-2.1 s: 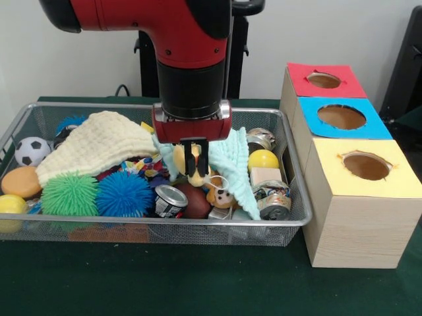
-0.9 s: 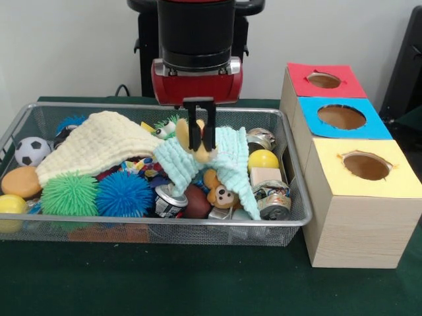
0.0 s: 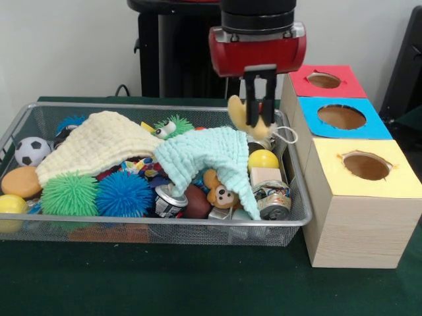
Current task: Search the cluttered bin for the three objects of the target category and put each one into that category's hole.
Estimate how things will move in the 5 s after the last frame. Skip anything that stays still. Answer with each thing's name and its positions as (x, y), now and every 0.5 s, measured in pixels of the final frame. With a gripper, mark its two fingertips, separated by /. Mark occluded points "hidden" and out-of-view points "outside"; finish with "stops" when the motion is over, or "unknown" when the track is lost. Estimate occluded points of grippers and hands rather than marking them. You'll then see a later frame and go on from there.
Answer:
yellow plush duck: (250, 118) (291, 107) (315, 103) (316, 95) (305, 79) (301, 68) (298, 58) (298, 47) (313, 38) (333, 36) (334, 36)
gripper: (260, 125)/(260, 125) (304, 115)/(304, 115) (329, 111)/(329, 111) (324, 101)/(324, 101) (313, 87)/(313, 87) (307, 76)/(307, 76) (307, 63)/(307, 63) (304, 51)/(304, 51) (325, 42)/(325, 42) (344, 39)/(344, 39) (342, 40)/(342, 40)

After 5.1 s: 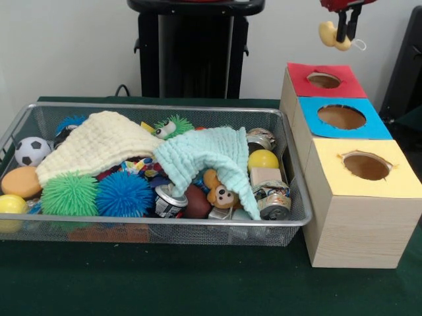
yellow plush duck: (334, 36) (331, 38) (330, 41) (332, 50) (333, 57) stops
gripper: (342, 40)/(342, 40) (339, 43)/(339, 43) (338, 46)/(338, 46) (337, 46)/(332, 47) (341, 44)/(322, 49) (340, 44)/(322, 48) (332, 46)/(332, 46) (327, 49)/(327, 49) (325, 62)/(325, 62) (325, 61)/(325, 61) (328, 54)/(327, 54)

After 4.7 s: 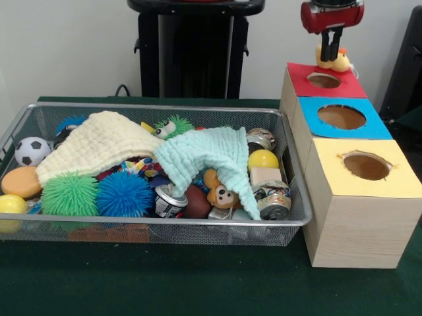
gripper: (326, 59)/(326, 59) (332, 52)/(323, 53) (337, 50)/(317, 53) (337, 50)/(316, 53) (333, 43)/(312, 47) (327, 39)/(307, 42) (329, 37)/(310, 42) (332, 43)/(313, 47) (331, 48)/(312, 53) (329, 50)/(310, 55) (323, 53)/(323, 53)

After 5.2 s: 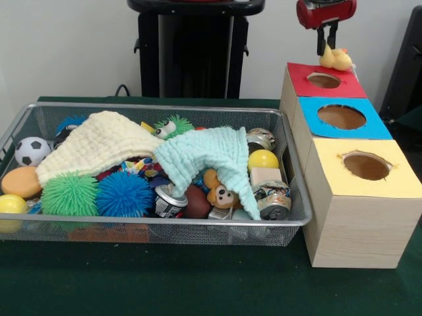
yellow plush duck: (336, 59) (339, 59) (346, 54) (348, 51) (347, 50) (346, 51) (337, 54) (332, 56) (331, 60) (325, 74) (324, 76)
gripper: (323, 53)/(323, 53) (326, 55)/(326, 55) (333, 50)/(333, 50) (335, 46)/(335, 46) (333, 45)/(333, 45) (332, 45)/(332, 45) (321, 49)/(321, 49) (319, 51)/(319, 51) (318, 52)/(318, 52) (325, 50)/(312, 54) (331, 49)/(310, 55)

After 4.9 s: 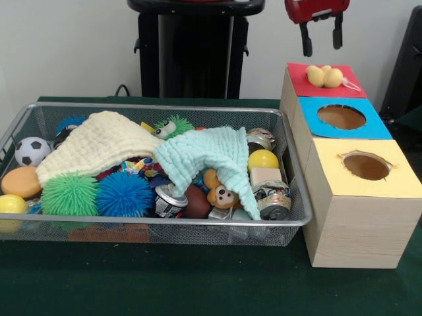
gripper: (330, 49)/(310, 55) (331, 48)/(310, 54) (334, 48)/(314, 54) (336, 48)/(316, 54) (327, 51)/(327, 51) (327, 52)/(327, 52) (319, 65)/(319, 65) (315, 71)/(315, 71) (314, 70)/(314, 70) (311, 66)/(311, 66) (307, 64)/(307, 64)

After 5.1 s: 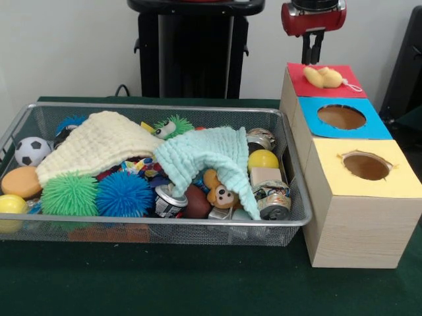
gripper: (307, 63)/(307, 63) (316, 68)/(316, 68) (321, 74)/(321, 74) (319, 81)/(319, 81) (318, 82)/(318, 82) (317, 82)/(317, 82) (321, 72)/(321, 72) (323, 65)/(323, 65) (319, 66)/(319, 66) (312, 60)/(312, 60) (315, 74)/(315, 74)

